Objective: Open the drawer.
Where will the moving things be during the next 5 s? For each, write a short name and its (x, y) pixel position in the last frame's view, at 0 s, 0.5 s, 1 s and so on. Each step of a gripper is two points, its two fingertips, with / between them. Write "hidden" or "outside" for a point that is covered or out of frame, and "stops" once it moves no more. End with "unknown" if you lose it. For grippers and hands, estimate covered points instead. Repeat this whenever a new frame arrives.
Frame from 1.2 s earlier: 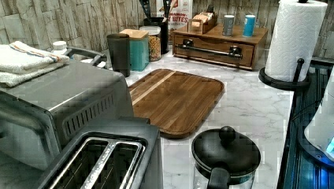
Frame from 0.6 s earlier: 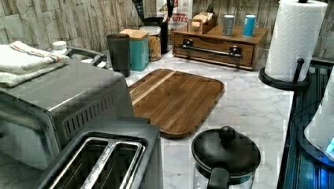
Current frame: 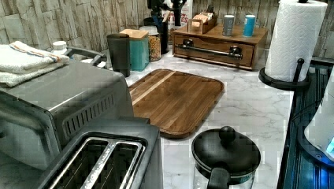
black robot gripper: (159, 29)/(177, 25) (170, 30)/(186, 23) (178, 27)/(191, 20) (182, 32)/(194, 25) (186, 39)/(197, 31) (189, 45)/(201, 36) (193, 51)/(205, 42) (194, 53)/(205, 44) (196, 60)/(207, 50) (197, 63)/(208, 53) (196, 64)/(207, 53)

